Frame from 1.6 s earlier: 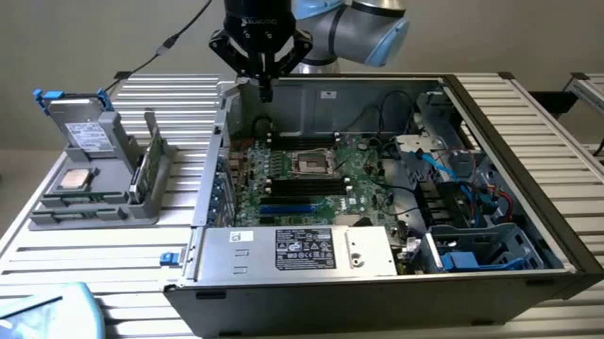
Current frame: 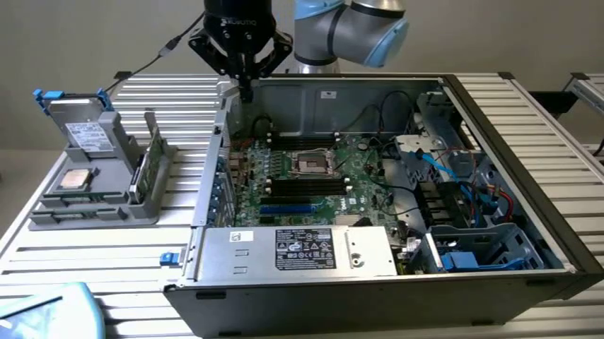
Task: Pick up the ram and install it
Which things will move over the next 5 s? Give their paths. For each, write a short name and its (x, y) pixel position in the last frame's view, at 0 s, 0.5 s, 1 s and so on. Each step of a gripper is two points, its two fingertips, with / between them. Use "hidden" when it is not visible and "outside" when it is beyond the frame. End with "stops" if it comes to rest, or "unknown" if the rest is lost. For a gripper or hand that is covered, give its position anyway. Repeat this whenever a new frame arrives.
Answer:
gripper: (245, 99)/(245, 98) (226, 99)/(226, 99) (210, 100)/(210, 100) (196, 101)/(196, 101) (183, 103)/(183, 103) (169, 108)/(168, 108) (155, 113)/(154, 113) (141, 119)/(141, 119) (128, 124)/(127, 124) (119, 128)/(119, 128) (115, 130)/(115, 130)

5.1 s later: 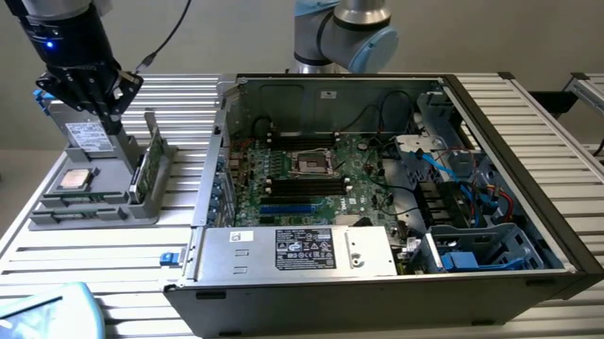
gripper: (114, 130)/(114, 130) (111, 131)/(111, 131) (108, 133)/(108, 133) (103, 136)/(103, 136) (95, 139)/(95, 139) (91, 141)/(91, 141) (88, 142)/(88, 142) (85, 145)/(85, 145) (79, 150)/(79, 150) (73, 154)/(73, 154) (70, 161)/(70, 161)

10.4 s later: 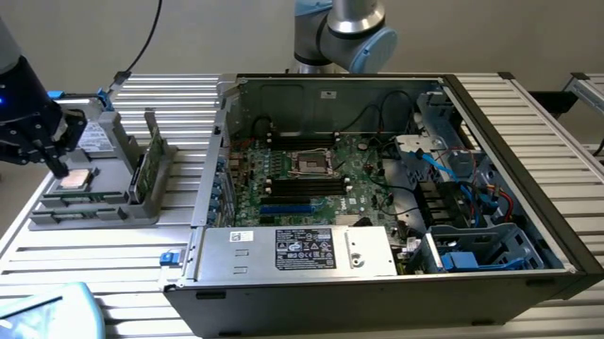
gripper: (62, 173)/(62, 173) (64, 174)/(64, 174) (65, 176)/(65, 176) (66, 178)/(66, 178) (67, 179)/(66, 180) (68, 181)/(68, 181) (69, 183)/(69, 183) (70, 184)/(70, 184) stops

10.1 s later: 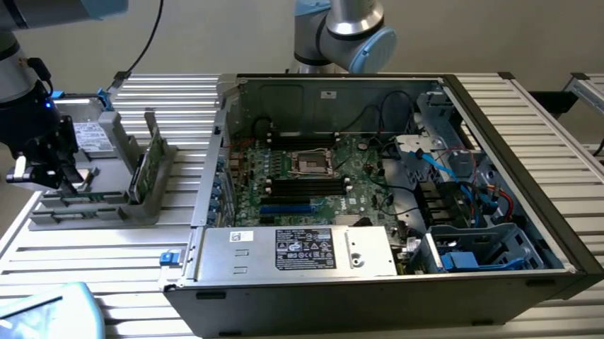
gripper: (75, 183)/(69, 194) (76, 185)/(71, 196) (77, 188)/(72, 199) (78, 191)/(73, 202) (79, 194)/(74, 206) (79, 198)/(74, 209) (79, 201)/(74, 212) (81, 204)/(76, 215) (83, 207)/(79, 218) stops

